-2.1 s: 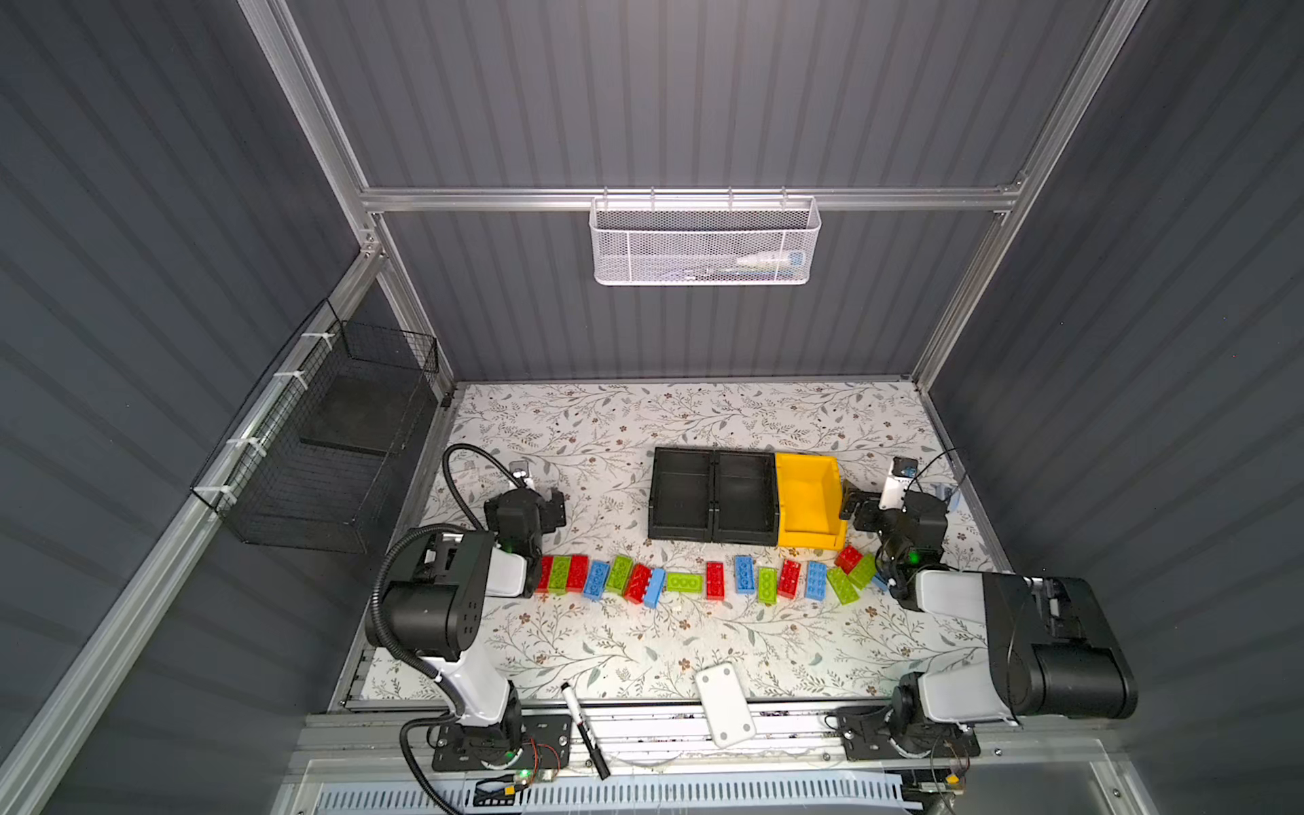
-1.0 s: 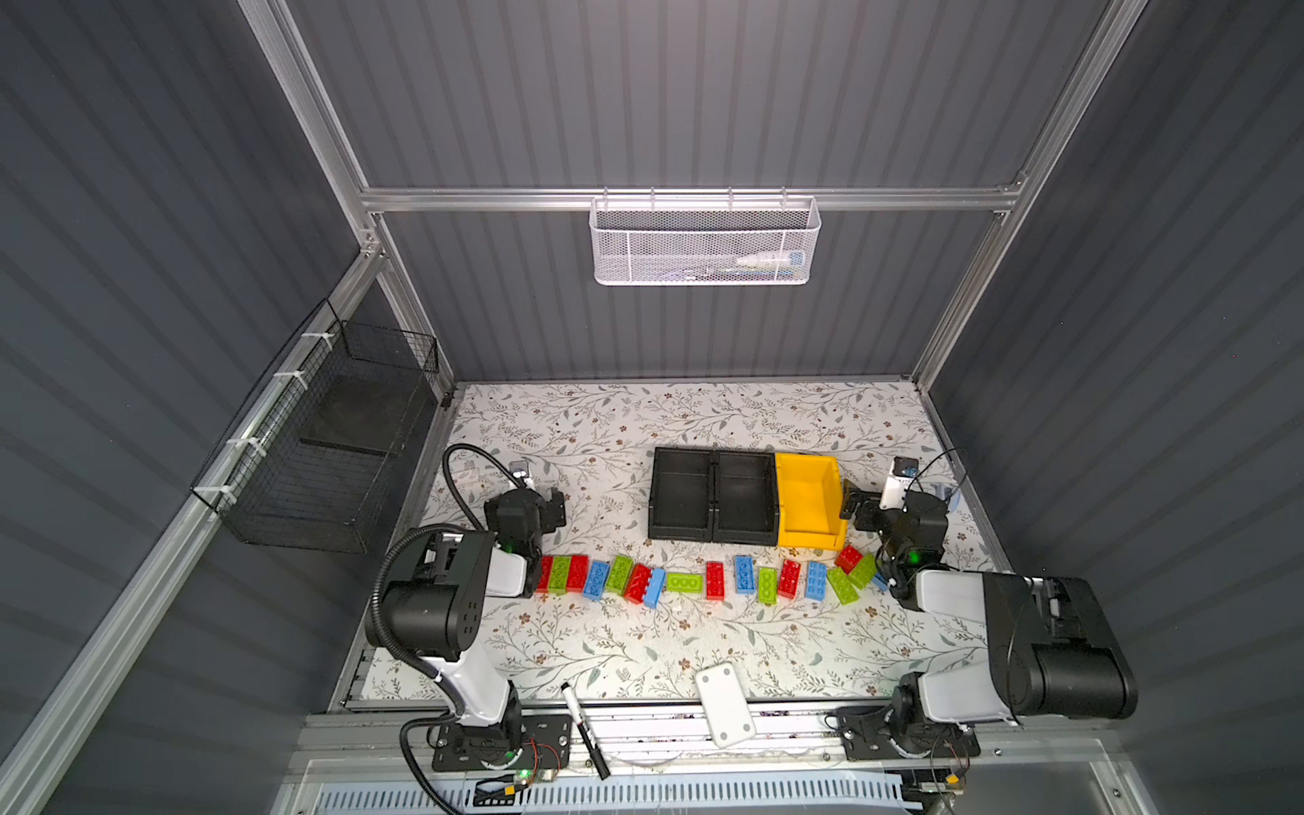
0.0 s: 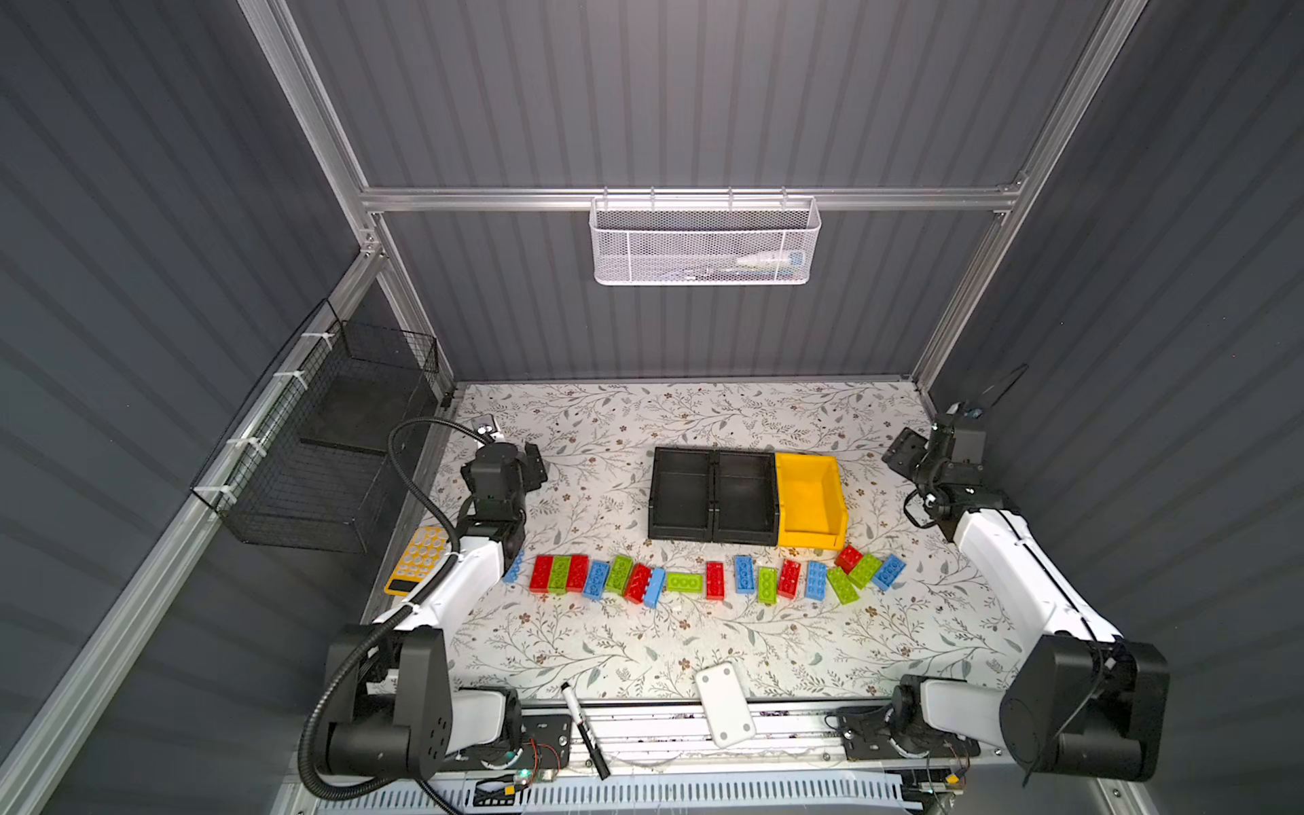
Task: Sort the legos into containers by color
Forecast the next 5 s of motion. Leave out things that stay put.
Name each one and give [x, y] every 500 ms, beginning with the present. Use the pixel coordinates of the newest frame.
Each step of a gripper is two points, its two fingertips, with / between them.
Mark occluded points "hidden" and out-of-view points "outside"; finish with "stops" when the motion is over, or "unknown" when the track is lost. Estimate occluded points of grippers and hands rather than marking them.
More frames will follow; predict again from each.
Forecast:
blue lego brick: [888, 573] [888, 573] [888, 573] [890, 569] [888, 543] [813, 485] [793, 489] stops
left gripper: [515, 469]/[542, 473] [522, 482]/[547, 490] [524, 487]/[548, 495] [523, 490]/[548, 498] [521, 505]/[545, 515] [518, 524]/[542, 532] [518, 538]/[544, 544] [517, 542]/[543, 548] [515, 547]/[539, 553] [514, 555]/[533, 559] [522, 534]/[539, 538]
right gripper: [886, 460]/[907, 473] [880, 524]/[903, 541] [877, 555]/[902, 575] [885, 555]/[901, 566] [882, 529]/[898, 539] [807, 475]/[823, 481] [784, 479]/[801, 481] [795, 467]/[817, 473] [807, 459]/[829, 467] [807, 465]/[829, 473] [822, 475]/[844, 485]

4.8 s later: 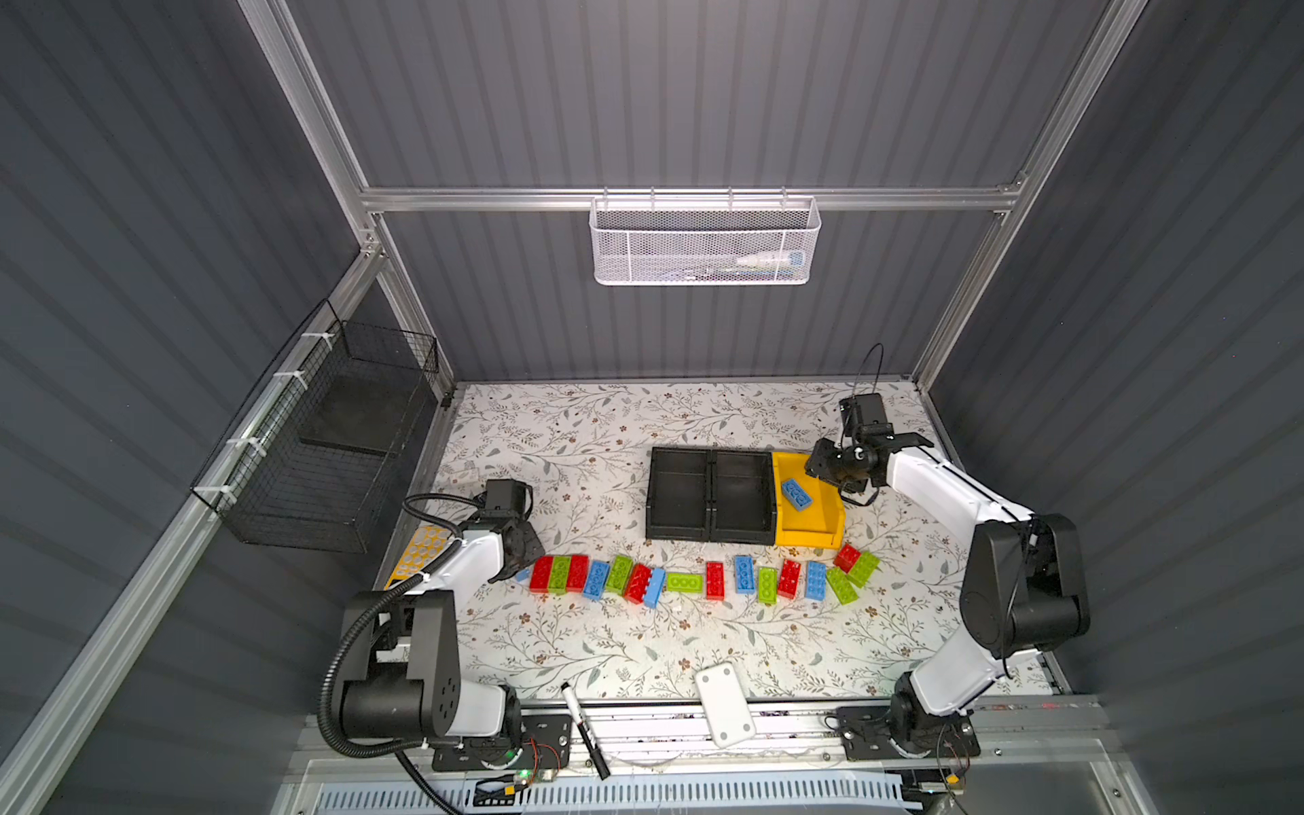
blue lego brick: [520, 568] hidden hidden hidden hidden [801, 497] stops
green lego brick: [862, 568] [862, 568] [862, 568] [862, 568] [862, 568] [862, 568] [862, 568] [860, 571] [871, 568] [861, 519] [780, 478]
left gripper: [513, 560]/[530, 562] [536, 495]/[552, 501] [707, 446]/[721, 452] [786, 476]/[801, 483] [787, 471]/[804, 479] [757, 452]/[778, 460] [661, 439]/[684, 447] [585, 443]/[608, 451] [567, 454]/[589, 464] [538, 502]/[561, 512] [529, 531]/[553, 540]
right gripper: [807, 469]/[829, 477] [846, 485]/[866, 497] [880, 532]/[901, 548] [873, 551]/[893, 570] [867, 554]/[886, 574] [865, 551]/[885, 573] [863, 548]/[883, 571] [859, 553]/[878, 572] [869, 553]/[884, 568] [857, 508]/[872, 519] [774, 469]/[790, 475]

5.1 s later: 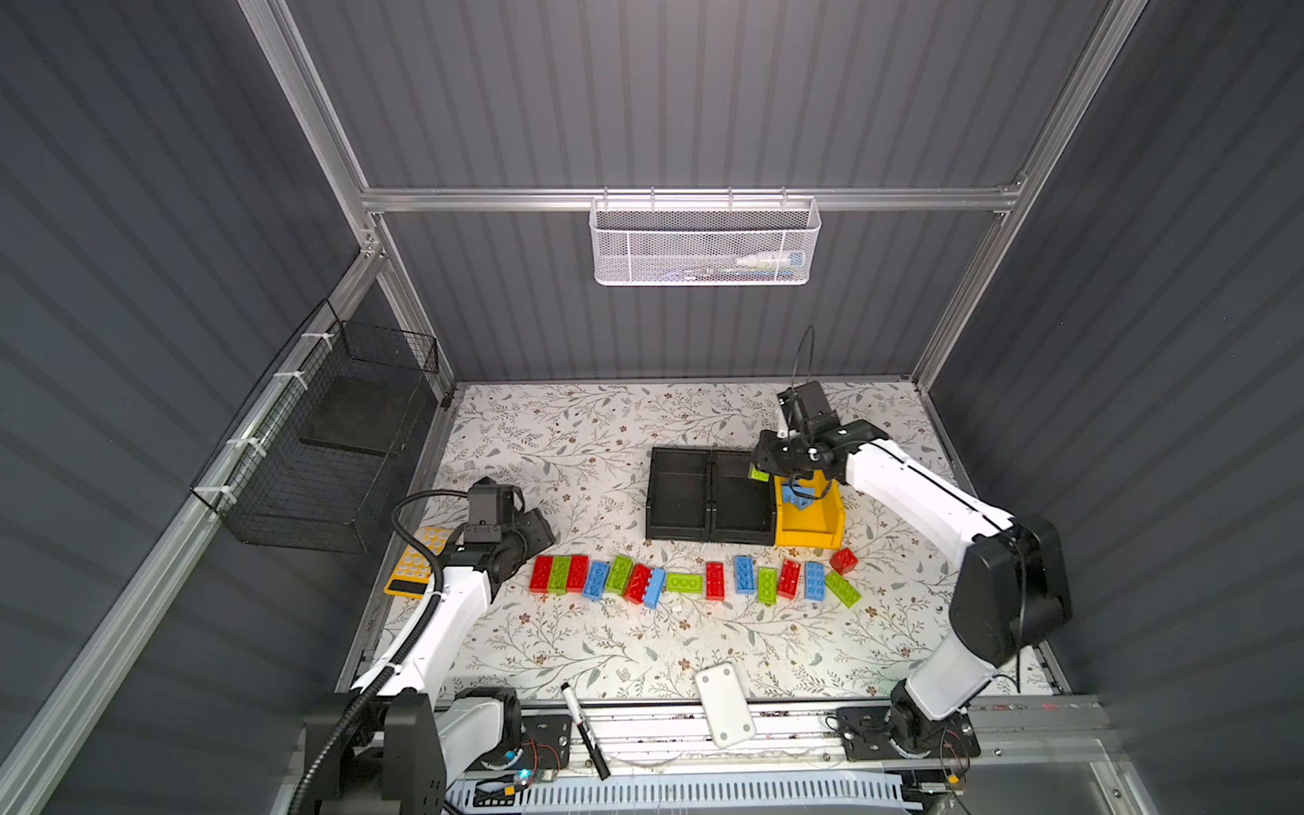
green lego brick: [760, 471] [736, 487] [752, 493] stops
red lego brick: [540, 573] [540, 573] [540, 573] [540, 574] [530, 581] [528, 579] [528, 577] [581, 483] [659, 485] [674, 492] [685, 494]
left gripper: [528, 536]/[552, 544] [528, 554]/[552, 560] [528, 564]/[552, 568] [531, 569]/[549, 570] [520, 579]/[536, 570] [518, 577]/[534, 569] [518, 575]/[534, 567] [573, 483]/[589, 479] [651, 483]/[667, 483] [662, 484]/[682, 484] [662, 482]/[685, 482]
right gripper: [754, 463]/[770, 467] [729, 477]/[746, 479] [727, 471]/[752, 477] [744, 462]/[769, 468] [753, 463]/[777, 469] [768, 468]/[791, 476] [785, 472]/[808, 482] [837, 495]/[858, 507] [855, 533]/[873, 547] [844, 544]/[863, 560] [836, 552]/[854, 566]

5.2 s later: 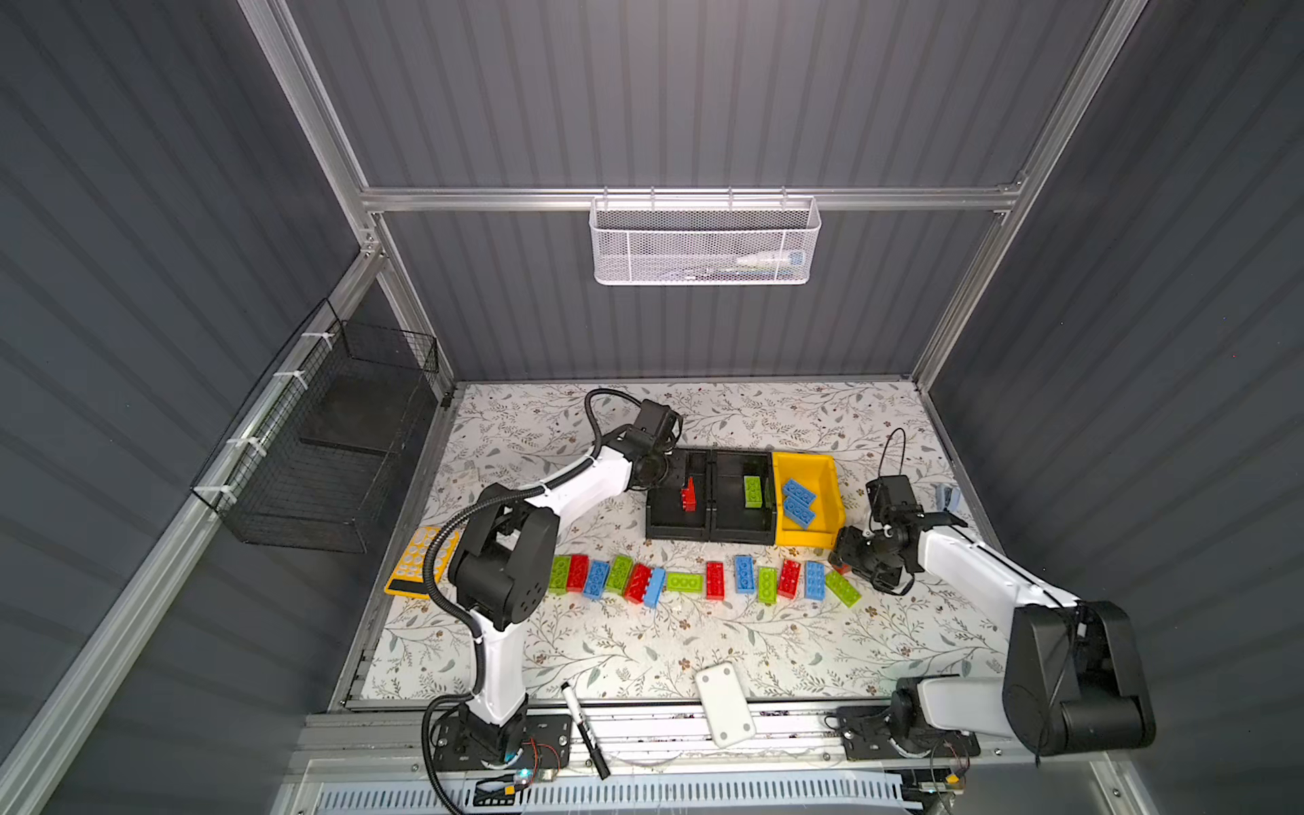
red lego brick: [844, 560] [844, 560] hidden hidden hidden hidden [673, 478] stops
left gripper: [660, 481]/[685, 481] [632, 448]/[654, 450] [607, 467]/[632, 469] [586, 479]/[609, 481] [561, 517]/[584, 520] [536, 554]/[558, 558] [540, 567]/[562, 570] [542, 570]/[564, 573] [543, 569]/[563, 569] [538, 562]/[557, 554] [539, 556]/[563, 547]
right gripper: [833, 554]/[852, 566] [833, 554]/[850, 564] [833, 550]/[850, 560] [815, 537]/[832, 546] [749, 503]/[765, 511] [683, 469]/[699, 475] [676, 464]/[695, 471] [691, 461]/[715, 469] [733, 455]/[758, 463] [742, 456]/[766, 465] [744, 458]/[768, 466]

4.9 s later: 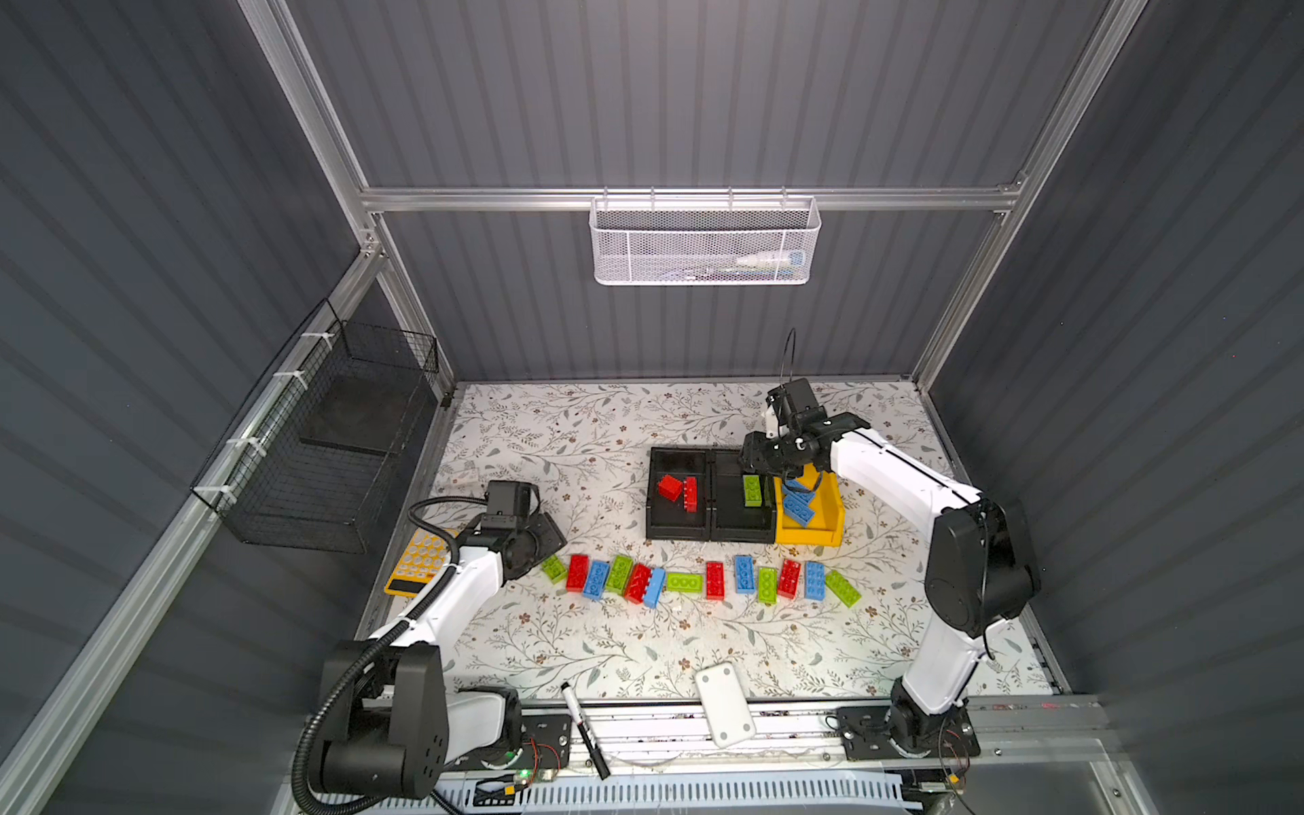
green lego brick: [550, 566] [556, 568] [551, 563] hidden hidden hidden hidden [727, 497] stops
left gripper: [538, 554]/[562, 546] [548, 564]/[570, 556] [543, 561]/[562, 553] [586, 493]/[603, 487] [693, 463]/[710, 461] [727, 470]/[745, 470] [728, 476]/[751, 478] [724, 477]/[748, 481] [696, 469]/[719, 471] [669, 461]/[691, 463] [647, 475]/[669, 475]
right gripper: [744, 456]/[768, 465] [746, 471]/[770, 479] [749, 471]/[774, 479] [796, 488]/[818, 498] [838, 530]/[857, 544] [839, 555]/[859, 569] [835, 573]/[858, 587] [833, 582]/[857, 593] [831, 576]/[853, 581] [829, 570]/[850, 570] [827, 563]/[848, 563]

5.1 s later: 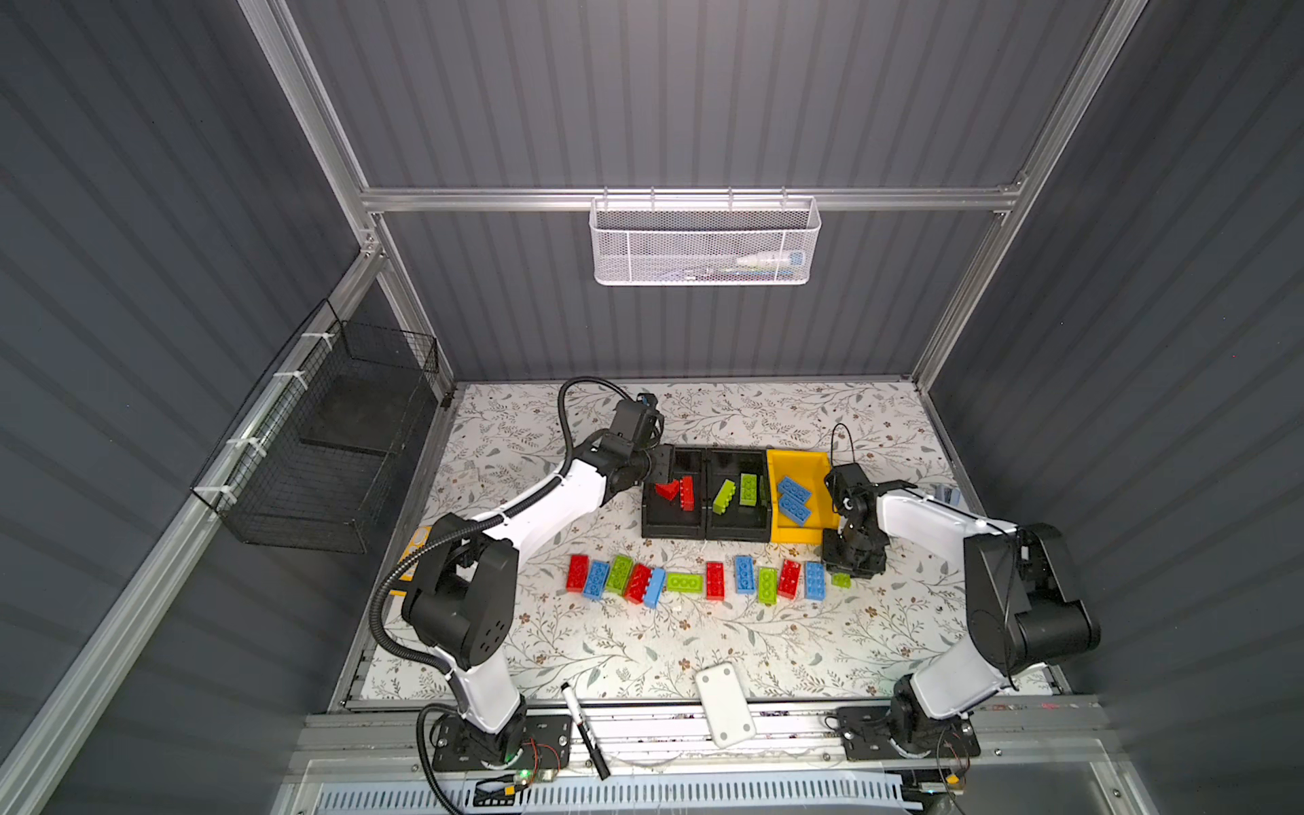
green lego brick: [840, 573] hidden hidden hidden [738, 494] stops
red lego brick: [577, 573] [577, 573] [577, 573] [577, 573] [577, 573] [577, 573] [576, 574] [576, 564] [602, 527] [649, 490] [672, 489]
left gripper: [644, 477]/[666, 477] [608, 490]/[630, 490] [574, 507]/[597, 507] [569, 532]/[593, 532] [567, 550]/[592, 550] [568, 560]/[592, 560] [567, 570]/[588, 570] [567, 559]/[586, 559] [593, 521]/[612, 521] [641, 486]/[659, 486] [664, 485]/[683, 485]
right gripper: [827, 562]/[848, 562] [794, 519]/[813, 519] [755, 481]/[771, 481] [736, 481]/[757, 482] [732, 472]/[757, 476] [745, 464]/[770, 470] [753, 469]/[778, 475] [767, 476]/[790, 483] [796, 503]/[817, 513] [821, 541]/[841, 553] [821, 558]/[841, 570]

